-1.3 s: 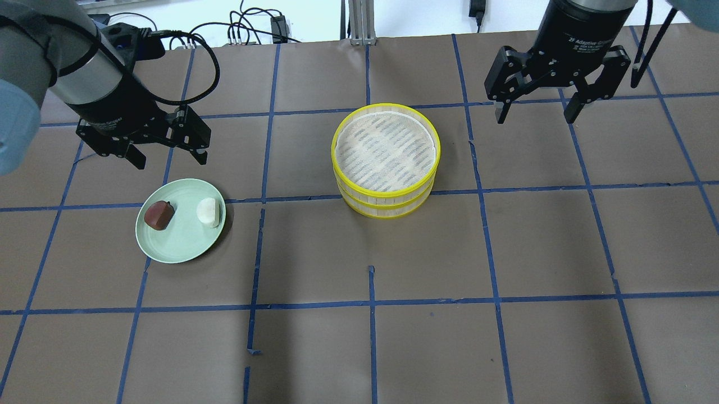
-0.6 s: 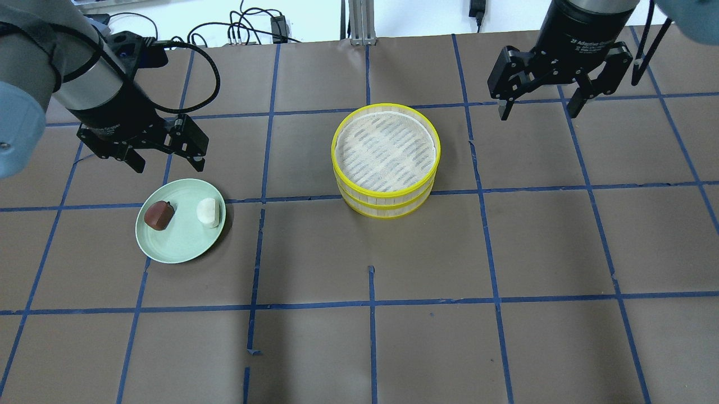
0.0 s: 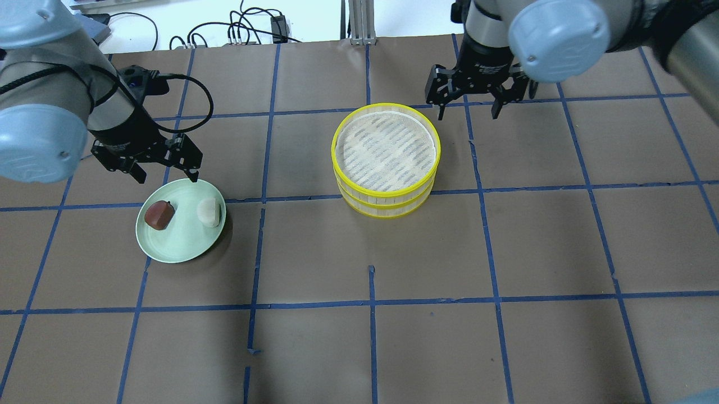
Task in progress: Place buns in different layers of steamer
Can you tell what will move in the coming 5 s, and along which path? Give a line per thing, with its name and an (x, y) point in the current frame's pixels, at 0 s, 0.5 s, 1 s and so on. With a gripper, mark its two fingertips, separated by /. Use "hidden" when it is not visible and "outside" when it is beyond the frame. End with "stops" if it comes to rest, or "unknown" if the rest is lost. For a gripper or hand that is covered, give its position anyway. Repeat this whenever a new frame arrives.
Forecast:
white bun: (208, 211) (208, 211) hidden hidden hidden hidden hidden (366, 154) (365, 152) hidden hidden
yellow-rimmed steamer layer: (385, 155) (385, 155) (394, 153) (407, 149) (440, 148) (511, 152) (536, 154) (537, 151) (506, 139) (429, 138) (390, 144)
robot's left gripper: (150, 181)/(197, 179) (177, 196)/(217, 194) (194, 219)/(223, 218) (208, 214)/(210, 214) (205, 179)/(206, 178) (289, 157)/(290, 156) (358, 151)/(360, 151) (359, 156)/(374, 152) (308, 148)/(348, 140) (174, 169)/(216, 169) (135, 205)/(174, 205)
robot's right gripper: (438, 118)/(487, 117) (419, 144)/(459, 143) (432, 152)/(446, 152) (453, 146)/(457, 146) (535, 130)/(539, 130) (583, 135)/(587, 134) (584, 137)/(588, 136) (586, 133)/(590, 132) (555, 122)/(560, 122) (475, 127)/(481, 127) (441, 146)/(446, 146)

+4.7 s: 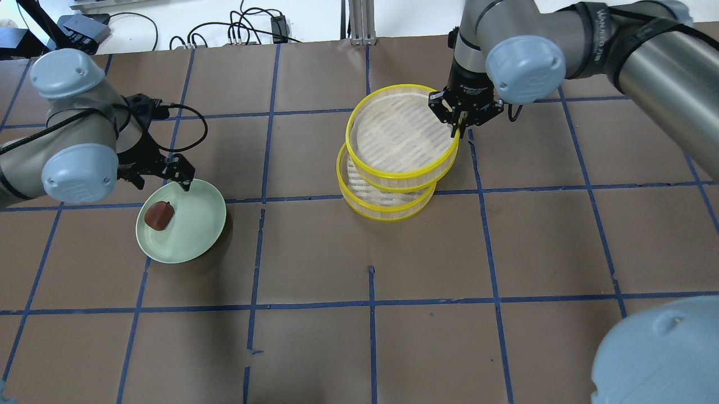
brown bun: (160, 214) (160, 214) (159, 211) (157, 200) (160, 178) (225, 142) (294, 127) (356, 126) (402, 128) stops
yellow-rimmed steamer layer: (402, 138) (388, 146) (387, 150) (386, 154) stops
robot's left gripper: (148, 185)/(190, 186) (136, 207)/(175, 208) (142, 212)/(174, 212) (156, 205)/(159, 205) (154, 176)/(157, 176) (212, 137)/(214, 137) (307, 115)/(309, 114) (373, 125)/(375, 123) (370, 138)/(393, 125) (310, 134)/(355, 129) (212, 133)/(259, 135)
robot's right gripper: (456, 133)/(462, 134) (440, 147)/(444, 148) (438, 150)/(442, 150) (436, 154)/(441, 154) (438, 155)/(443, 156) (434, 155)/(451, 156) (457, 120)/(504, 120) (502, 100)/(560, 100) (506, 112)/(566, 111) stops

